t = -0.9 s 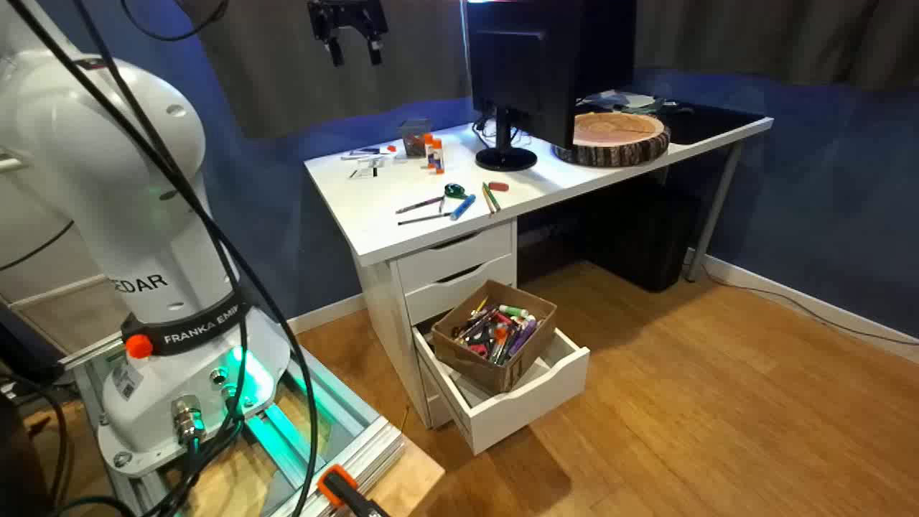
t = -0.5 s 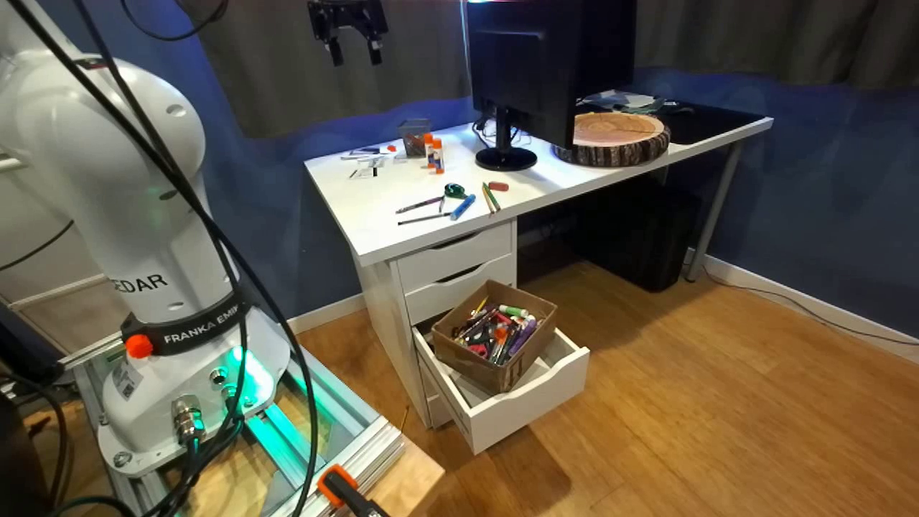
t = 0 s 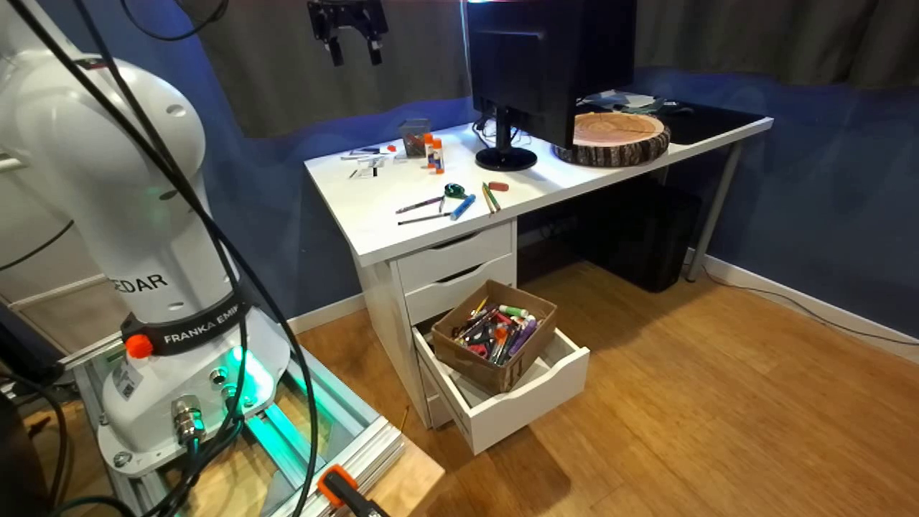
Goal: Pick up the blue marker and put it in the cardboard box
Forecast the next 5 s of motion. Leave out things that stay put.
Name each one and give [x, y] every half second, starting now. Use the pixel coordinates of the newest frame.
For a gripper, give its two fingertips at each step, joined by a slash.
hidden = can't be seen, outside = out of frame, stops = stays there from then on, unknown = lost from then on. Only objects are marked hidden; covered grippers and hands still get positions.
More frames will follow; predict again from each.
blue marker: [462, 207] [462, 207] [462, 207] [462, 207] [462, 207] [462, 207] [462, 207] [462, 207] [463, 206] [466, 201] [477, 182]
gripper: [378, 63]/[344, 64] [404, 90]/[371, 89] [434, 135]/[403, 130] [460, 159]/[430, 154] [473, 177]/[444, 170] [471, 180]/[442, 173] [467, 202]/[439, 194] [472, 204]/[449, 198] [468, 206]/[458, 203] [468, 205]/[463, 203] [482, 182]/[476, 180]

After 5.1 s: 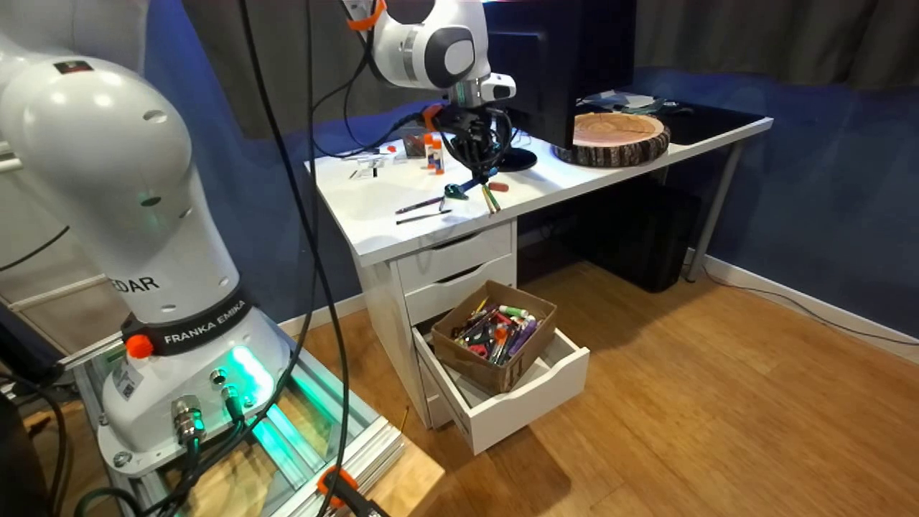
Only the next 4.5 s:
blue marker: [478, 180] [499, 208] [487, 263] [483, 294] [475, 318] [471, 327] stops
gripper: [484, 182]/[479, 180] [507, 211]/[501, 209] [493, 266]/[488, 263] [489, 299]/[484, 295] [498, 297]/[483, 288] [484, 240]/[459, 226] [458, 212]/[434, 197] [440, 204]/[417, 189] [438, 209]/[416, 194] [427, 208]/[408, 192]

